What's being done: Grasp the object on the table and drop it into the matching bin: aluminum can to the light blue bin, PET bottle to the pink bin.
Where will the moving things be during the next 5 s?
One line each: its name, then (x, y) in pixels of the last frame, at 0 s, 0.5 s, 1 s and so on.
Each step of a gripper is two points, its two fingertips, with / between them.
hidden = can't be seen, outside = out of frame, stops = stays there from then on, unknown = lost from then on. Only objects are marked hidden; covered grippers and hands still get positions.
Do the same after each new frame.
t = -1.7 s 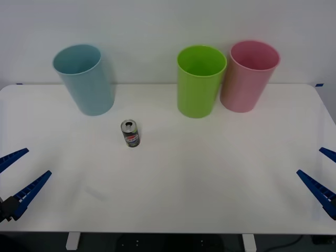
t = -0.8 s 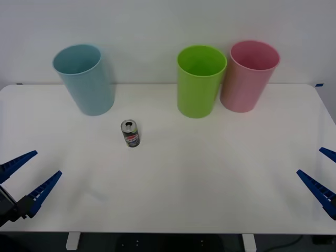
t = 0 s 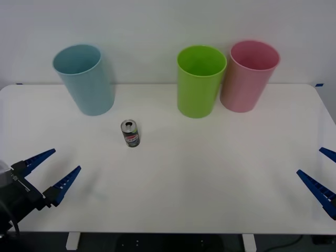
black Pepsi can: (131, 133) (131, 133) (131, 133) (131, 133) (131, 133) (131, 133) (131, 133) (131, 133) (129, 133) (126, 131) (123, 130)
robot's left gripper: (77, 166)/(53, 151) (87, 163)/(63, 149) (99, 159)/(74, 147) (111, 149)/(88, 139) (124, 143)/(102, 133) (130, 141)/(108, 130) (138, 137)/(116, 126) (142, 135)/(120, 124) (142, 135)/(121, 124) (134, 130)/(129, 128) (130, 127)/(129, 126)

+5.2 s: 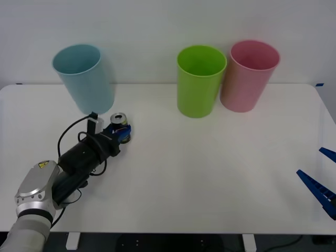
black Pepsi can: (121, 128) (108, 117) (100, 106) (92, 88) (86, 64) (85, 39) (80, 29) (71, 25) (64, 28) (68, 39) hidden
robot's left gripper: (125, 124)/(124, 123) (112, 112)/(111, 111) (105, 100)/(103, 99) (94, 82)/(93, 81) (91, 55)/(90, 55) (89, 32)/(88, 32) (86, 21)/(85, 21) (71, 18)/(69, 18) (67, 24)/(65, 24) (69, 24)/(60, 23) (78, 24)/(48, 22)

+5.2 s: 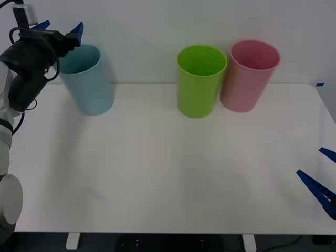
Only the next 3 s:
robot's left gripper: (78, 23)/(48, 22) (81, 23)/(53, 22) (75, 33)/(49, 30) (63, 59)/(38, 51) (50, 94)/(26, 80) (37, 128)/(14, 110) (34, 149)/(12, 131)

